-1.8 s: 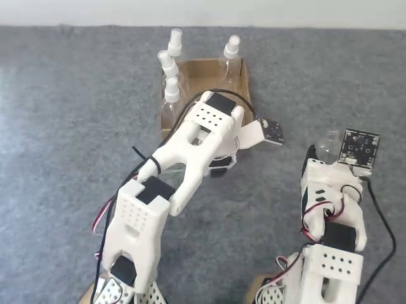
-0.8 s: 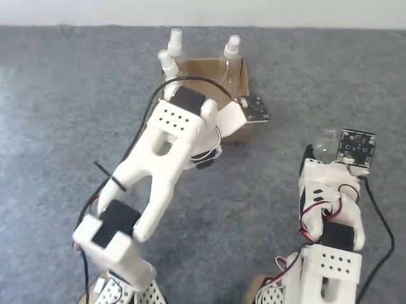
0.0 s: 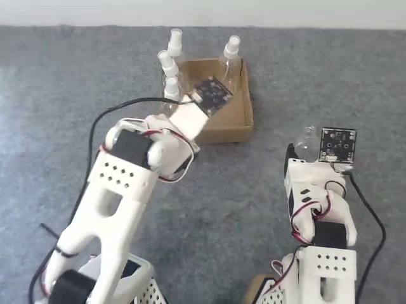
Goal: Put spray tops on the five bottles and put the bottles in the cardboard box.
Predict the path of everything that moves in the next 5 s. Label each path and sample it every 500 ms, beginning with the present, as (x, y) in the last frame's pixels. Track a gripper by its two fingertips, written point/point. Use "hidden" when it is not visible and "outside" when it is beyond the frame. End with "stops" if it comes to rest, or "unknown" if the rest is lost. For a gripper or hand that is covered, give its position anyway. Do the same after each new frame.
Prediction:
white spray top with tube: hidden hidden (178, 131) (170, 135) (151, 131) (152, 126) (157, 121) (162, 117) (171, 121) (180, 127) (184, 130)
clear plastic bottle: (306, 151) (301, 151) (281, 151) (260, 154) (245, 154) (236, 155) (228, 157) (220, 160) stops
left gripper: (178, 140)/(187, 148) (178, 132)/(189, 138) (176, 124)/(190, 129) (164, 125)/(181, 129) (140, 120)/(158, 119) (137, 116)/(157, 114) (140, 113)/(161, 110) (143, 110)/(166, 107) (154, 111)/(176, 111) (166, 115)/(185, 117) (169, 117)/(189, 119)
right gripper: (291, 143)/(321, 147) (285, 143)/(316, 147) (265, 146)/(295, 149) (243, 151)/(273, 150) (227, 150)/(257, 145) (217, 151)/(246, 143) (208, 155)/(237, 142) (200, 158)/(227, 141) (197, 160)/(224, 142) stops

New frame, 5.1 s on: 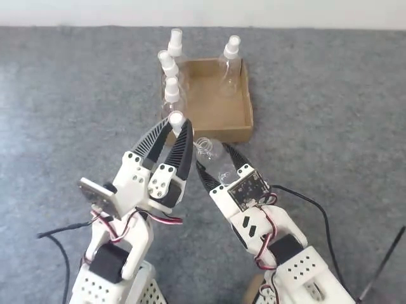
white spray top with tube: (184, 130) (198, 140) (200, 143) (204, 136) (202, 138) (199, 142) (199, 142) (199, 140) (197, 142) (200, 145) (207, 146)
left gripper: (169, 118)/(189, 120) (185, 128)/(203, 131) (188, 130)/(206, 134) (194, 132)/(214, 140) (184, 129)/(206, 137) (170, 125)/(195, 131) (141, 119)/(166, 121) (133, 125)/(157, 123) (149, 130)/(172, 132) (162, 133)/(184, 138) (159, 136)/(182, 140)

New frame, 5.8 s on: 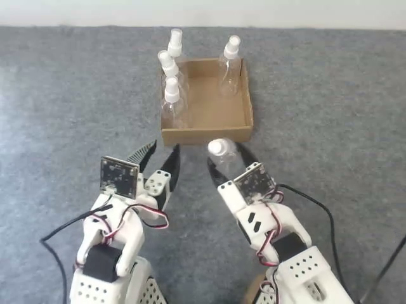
white spray top with tube: (219, 149) (232, 143) (232, 144) (232, 145) (232, 146) (232, 146) (232, 146) (232, 153) (233, 151) (240, 140) (246, 125)
clear plastic bottle: (229, 161) (241, 158) (241, 158) (240, 159) (240, 159) (240, 160) (241, 161) (243, 171) (245, 174) (250, 163) (252, 146)
left gripper: (156, 140)/(178, 144) (119, 140)/(135, 140) (115, 147)/(121, 147) (114, 149)/(117, 149) (116, 172)/(121, 172) (120, 192)/(124, 192) (121, 195)/(125, 195) stops
right gripper: (208, 158)/(237, 142) (218, 151)/(247, 138) (220, 153)/(248, 139) (220, 154)/(248, 141) (220, 154)/(248, 142) (220, 155)/(248, 142) (221, 156)/(248, 143) (223, 166)/(251, 154) (226, 169)/(255, 158) (232, 160)/(261, 149) (232, 141)/(265, 129)

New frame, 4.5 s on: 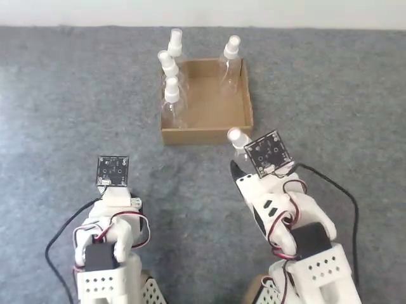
white spray top with tube: (240, 140) (246, 125) (223, 92) (226, 76) (231, 75) (231, 76) (229, 83) (229, 86) (229, 87) (233, 86) (236, 86)
clear plastic bottle: (250, 163) (252, 146) (229, 117) (228, 99) (232, 96) (231, 97) (229, 102) (229, 104) (229, 105) (232, 106) (235, 106)
right gripper: (232, 160)/(261, 149) (232, 141)/(265, 129) (213, 112)/(244, 105) (210, 92)/(244, 87) (216, 88)/(247, 86) (215, 89)/(245, 88) (214, 95)/(244, 93) (214, 98)/(244, 96) (215, 98)/(244, 96) (218, 98)/(250, 96) (222, 100)/(254, 97)

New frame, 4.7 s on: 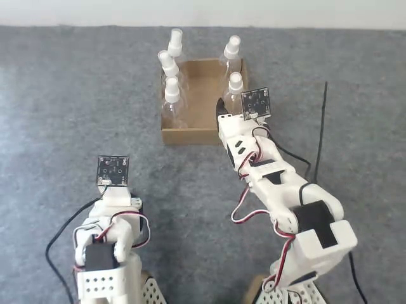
right gripper: (221, 98)/(253, 95) (222, 102)/(254, 98) (224, 106)/(255, 101) (225, 109)/(255, 103) (225, 111)/(255, 104) (226, 113)/(251, 106) (226, 114)/(235, 112) (232, 107)/(240, 106) (239, 108)/(248, 105) (247, 108)/(255, 105) (269, 106)/(277, 104)

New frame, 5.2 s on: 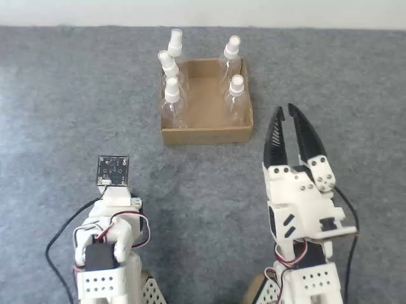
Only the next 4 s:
right gripper: (280, 106)/(289, 104) (289, 107)/(299, 106) (296, 110)/(305, 109) (289, 122)/(297, 123) (281, 146)/(290, 147) (280, 168)/(288, 169) (278, 190)/(286, 190) (277, 208)/(285, 208) (277, 208)/(285, 208)

